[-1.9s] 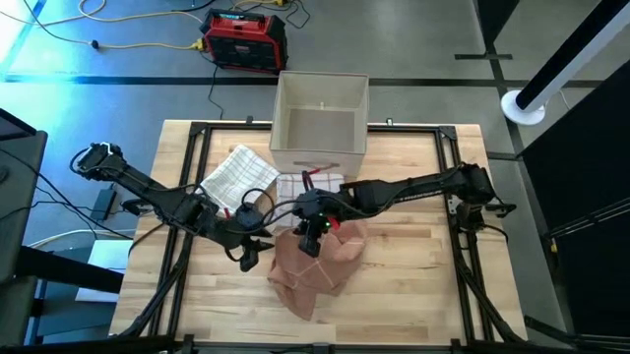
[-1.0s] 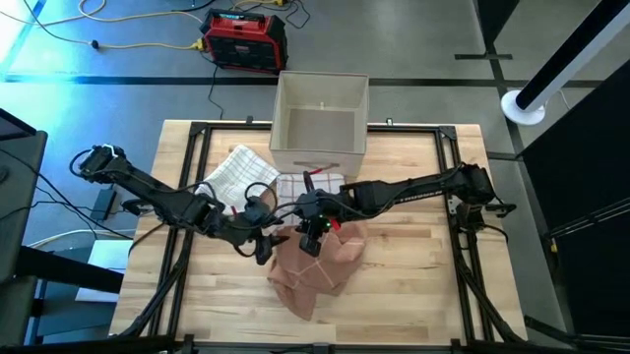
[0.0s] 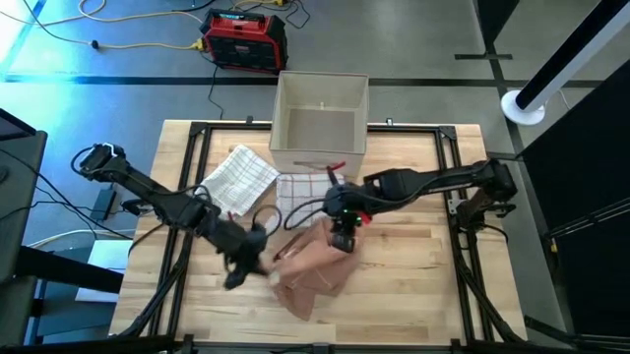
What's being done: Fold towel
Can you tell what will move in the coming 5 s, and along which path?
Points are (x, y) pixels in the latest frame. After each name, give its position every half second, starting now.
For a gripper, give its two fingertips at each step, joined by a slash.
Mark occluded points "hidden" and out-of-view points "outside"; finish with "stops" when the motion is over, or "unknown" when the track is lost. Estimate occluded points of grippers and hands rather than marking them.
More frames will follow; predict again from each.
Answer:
pink checked towel: (315, 265) (294, 279) (291, 289) (291, 289) (292, 290) (292, 290) (293, 289) (295, 287) (292, 269) (295, 265) (301, 252)
left gripper: (275, 276)/(274, 273) (230, 317)/(229, 314) (221, 339)/(220, 336) (222, 340)/(222, 337) (222, 339)/(222, 336) (222, 339)/(222, 336) (222, 339)/(222, 336) (222, 338)/(222, 335) (222, 308)/(222, 305) (231, 259)/(231, 256) (219, 229)/(219, 226)
right gripper: (330, 237)/(326, 224) (332, 250)/(327, 236) (330, 266)/(327, 252) (320, 259)/(318, 247) (326, 264)/(325, 253) (331, 267)/(330, 258) (331, 270)/(331, 265) (334, 267)/(334, 265) (348, 237)/(348, 234) (350, 247)/(350, 243) (374, 222)/(374, 218)

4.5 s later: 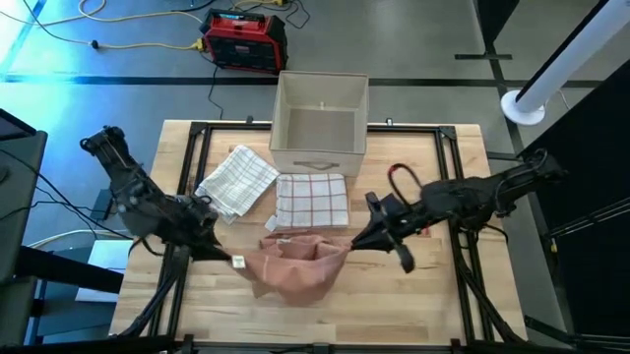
pink checked towel: (295, 265) (301, 252) (307, 239) (310, 235) (305, 271) (303, 296) (316, 276) (317, 249) (309, 253) (302, 256) (299, 269)
left gripper: (231, 259)/(231, 256) (219, 229)/(219, 226) (207, 200)/(206, 196) (189, 185)/(188, 181) (151, 227)/(150, 223) (129, 256)/(129, 251) (176, 225)/(175, 221) (219, 196)/(217, 192) (208, 212)/(207, 208) (196, 227)/(196, 223) (177, 249)/(177, 245)
right gripper: (350, 247)/(350, 243) (374, 222)/(374, 218) (397, 198)/(398, 193) (425, 195)/(426, 190) (471, 280)/(472, 275) (503, 329)/(505, 324) (472, 240)/(473, 235) (418, 186)/(420, 181) (414, 204)/(416, 199) (410, 221)/(412, 216) (433, 258)/(435, 254)

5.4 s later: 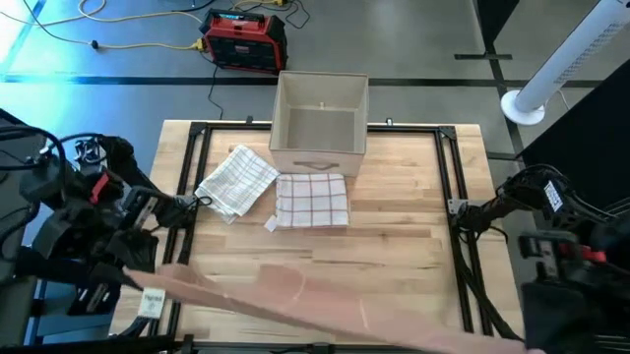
pink checked towel: (315, 309) (315, 307) (326, 262) (317, 246) (309, 240) (303, 248) (303, 281) (299, 308) (301, 294) (311, 262) (321, 231)
left gripper: (138, 285)/(139, 280) (133, 266)/(134, 262) (254, 199)/(253, 196) (263, 175)/(264, 170) (246, 166)/(249, 161) (191, 181)/(194, 176) (171, 230)/(173, 226) (149, 264)/(151, 259) (160, 244)/(162, 240) (206, 206)/(206, 202) (252, 167)/(251, 164)
right gripper: (537, 352)/(538, 347) (526, 314)/(527, 309) (432, 208)/(434, 205) (409, 207)/(410, 203) (409, 214)/(410, 210) (445, 233)/(446, 229) (519, 308)/(520, 303) (566, 352)/(568, 348) (531, 310)/(533, 306) (464, 237)/(466, 234) (397, 165)/(399, 161)

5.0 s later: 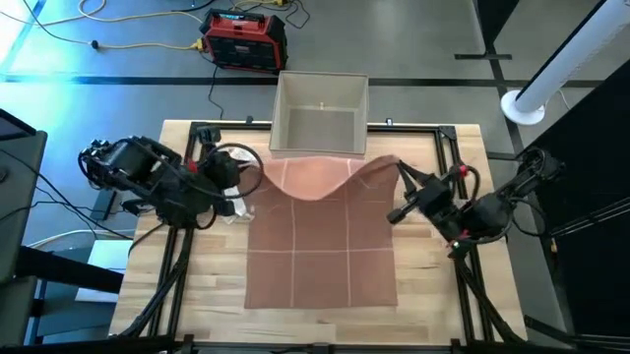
pink checked towel: (321, 231) (320, 245) (320, 244) (322, 222) (322, 233) (322, 243) (322, 254) stops
left gripper: (252, 167)/(251, 164) (253, 188)/(252, 185) (248, 180)/(247, 177) (247, 149)/(246, 147) (250, 189)/(249, 186) (252, 228)/(251, 225) (255, 267)/(254, 265) (255, 264)/(252, 255) (255, 261)/(251, 246) (258, 221)/(255, 207) (260, 189)/(256, 180)
right gripper: (397, 165)/(399, 161) (380, 194)/(381, 190) (397, 175)/(397, 172) (408, 157)/(408, 154) (409, 192)/(409, 189) (410, 227)/(410, 225) (411, 263)/(411, 260) (406, 249)/(406, 240) (401, 235)/(400, 220) (382, 196)/(386, 178) (385, 188)/(392, 172)

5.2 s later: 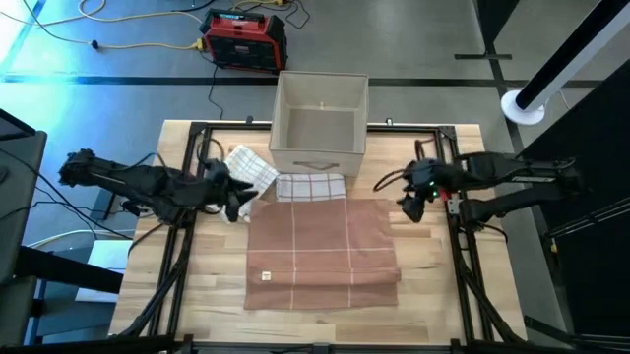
pink checked towel: (322, 255) (322, 255) (322, 255) (322, 255) (322, 256) (323, 254) (331, 249) (336, 251) (336, 251) (330, 248) (324, 246)
left gripper: (259, 194)/(254, 185) (263, 212)/(257, 205) (264, 212)/(260, 202) (265, 213)/(263, 200) (263, 210)/(262, 205) (263, 208)/(263, 205) (265, 200)/(265, 197) (266, 212)/(268, 202) (270, 206)/(270, 204) (266, 205)/(266, 202) (262, 204)/(262, 201)
right gripper: (397, 203)/(403, 188) (381, 207)/(387, 195) (376, 207)/(383, 195) (375, 210)/(380, 199) (380, 207)/(383, 202) (379, 204)/(380, 201) (392, 194)/(393, 191) (394, 201)/(395, 198) (393, 202)/(394, 199) (392, 212)/(393, 209) (392, 222)/(393, 219)

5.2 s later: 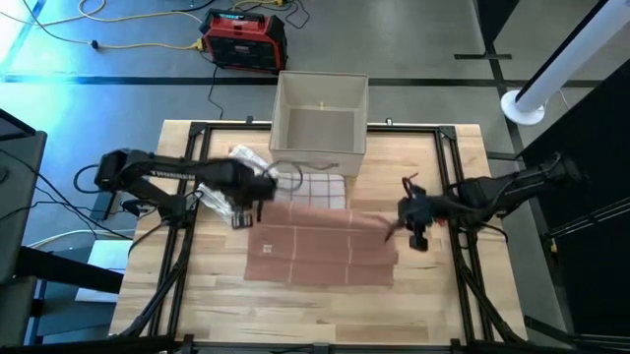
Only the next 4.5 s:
pink checked towel: (322, 245) (323, 257) (325, 263) (326, 265) (326, 265) (325, 265) (325, 265) (319, 265) (305, 261) (304, 261)
left gripper: (261, 204)/(261, 201) (254, 252)/(254, 249) (251, 276)/(251, 273) (247, 284)/(249, 273) (246, 276)/(248, 260) (248, 273)/(250, 261) (250, 271)/(251, 266) (257, 273)/(257, 270) (263, 272)/(263, 269) (263, 272)/(263, 269)
right gripper: (392, 226)/(393, 223) (391, 263)/(392, 260) (397, 281)/(398, 278) (401, 282)/(399, 270) (395, 276)/(392, 262) (389, 273)/(387, 264) (385, 271)/(384, 268) (366, 269)/(365, 266) (294, 265)/(294, 263) (276, 265)/(276, 263)

